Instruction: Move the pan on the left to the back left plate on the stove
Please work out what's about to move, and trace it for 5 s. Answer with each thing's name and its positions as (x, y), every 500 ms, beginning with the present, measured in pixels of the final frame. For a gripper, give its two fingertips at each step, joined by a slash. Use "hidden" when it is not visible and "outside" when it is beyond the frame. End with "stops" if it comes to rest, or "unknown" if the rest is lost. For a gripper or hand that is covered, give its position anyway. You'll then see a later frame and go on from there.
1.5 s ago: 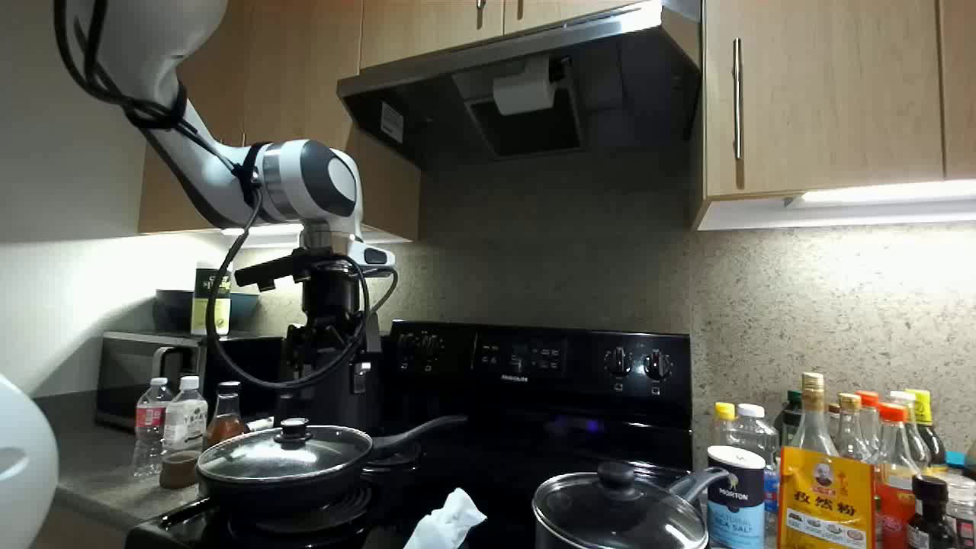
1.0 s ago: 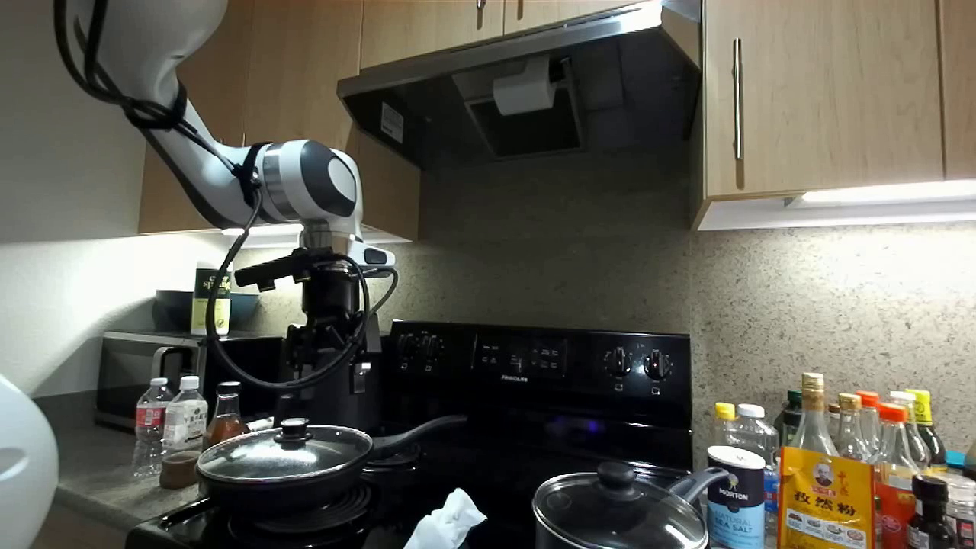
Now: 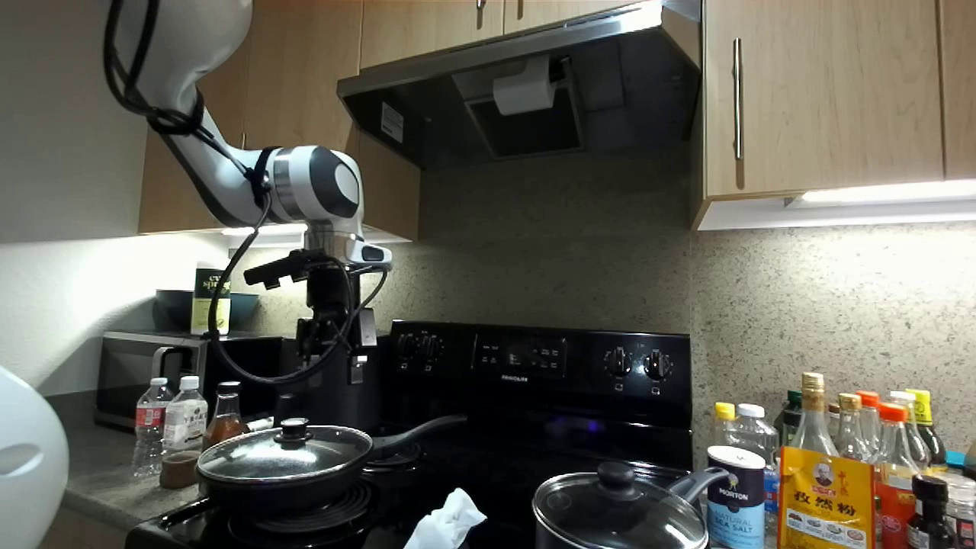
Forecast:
gripper: (355, 384)/(317, 387) (355, 389)/(324, 388) (369, 405)/(347, 398) (376, 411)/(355, 403) (393, 425)/(378, 415) (414, 424)/(403, 416) (418, 439)/(407, 432) (416, 459)/(408, 454) (416, 463)/(413, 461) (423, 448)/(423, 447) (420, 444)/(419, 443)

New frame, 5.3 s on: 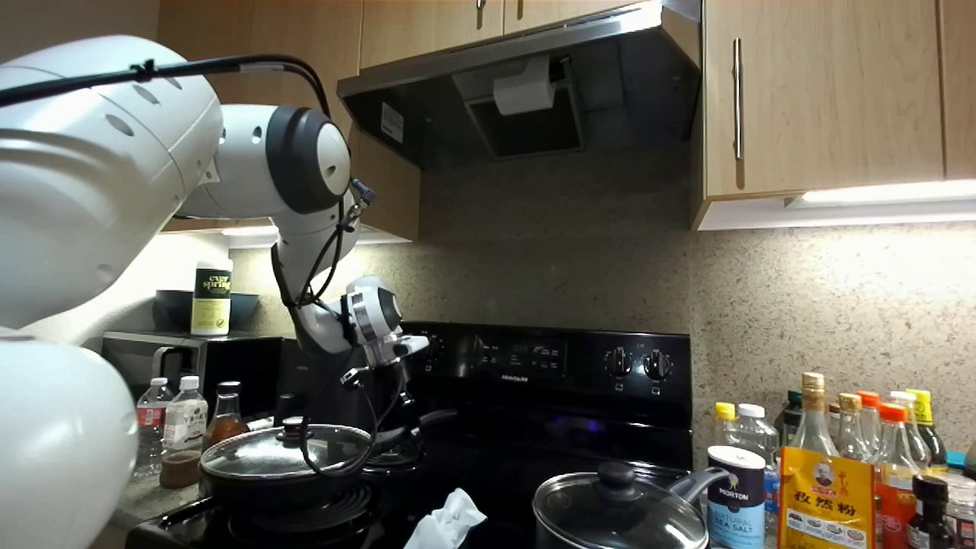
black frying pan with glass lid: (296, 467) (296, 467) (296, 467) (309, 461) (343, 450) (350, 448) (357, 446) stops
gripper: (420, 444)/(416, 440) (399, 445)/(392, 437) (384, 449)/(378, 442) (395, 448)/(390, 441) (423, 443)/(420, 435) (438, 433)/(438, 423) (453, 418)/(452, 407) (447, 420)/(445, 404) (436, 429)/(433, 414) (434, 440)/(432, 427) (437, 441)/(435, 432)

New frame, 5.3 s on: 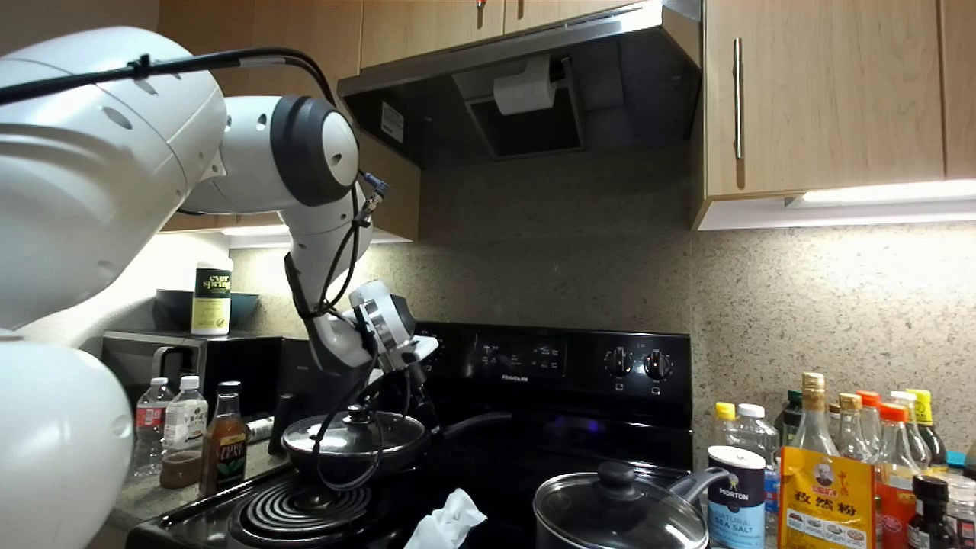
black frying pan with glass lid: (364, 444) (378, 440) (381, 439) (381, 439) (381, 439) (381, 439) (381, 439) (381, 439) (383, 435) (387, 427) (388, 428)
gripper: (442, 440)/(439, 430) (459, 429)/(457, 416) (471, 420)/(470, 406) (463, 422)/(460, 400) (457, 432)/(457, 409) (458, 430)/(458, 405) (463, 445)/(460, 422) (473, 445)/(471, 433) (479, 428)/(478, 426) (480, 413)/(480, 411) (480, 412)/(480, 411)

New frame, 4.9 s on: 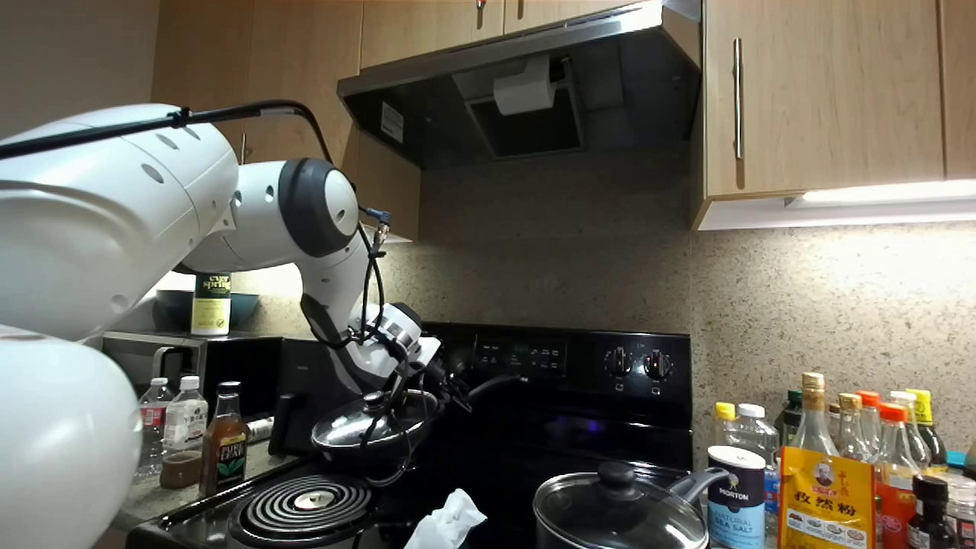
gripper: (480, 412)/(480, 410) (492, 422)/(491, 412) (498, 424)/(496, 406) (476, 408)/(475, 388) (465, 377)/(464, 358) (462, 372)/(461, 352) (431, 378)/(429, 358) (404, 373)/(399, 354) (374, 385)/(368, 365) (296, 410)/(290, 387) (290, 433)/(282, 411)

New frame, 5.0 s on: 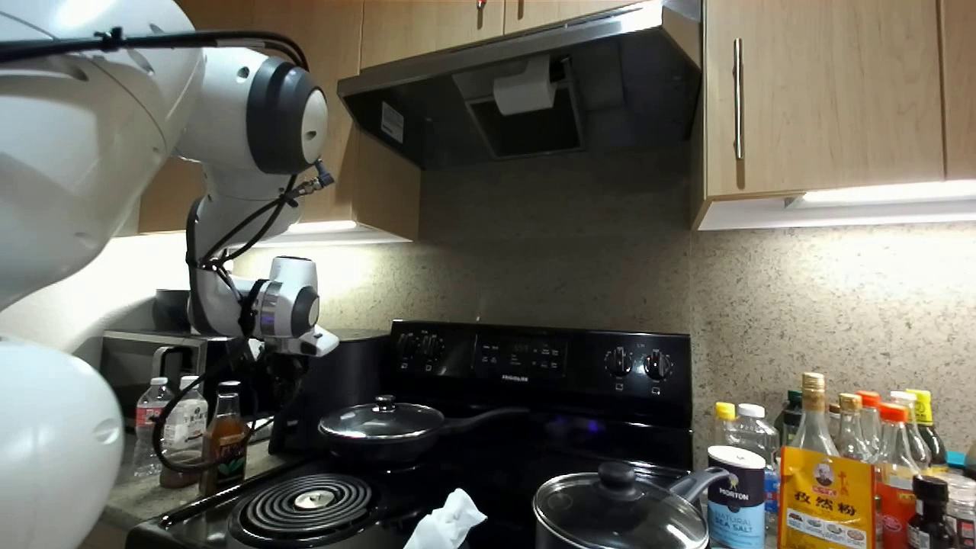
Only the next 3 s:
gripper: (290, 433)/(282, 411) (307, 453)/(298, 432) (327, 445)/(321, 425) (338, 442)/(335, 421) (302, 428)/(303, 408) (305, 357)/(309, 335) (331, 343)/(333, 321)

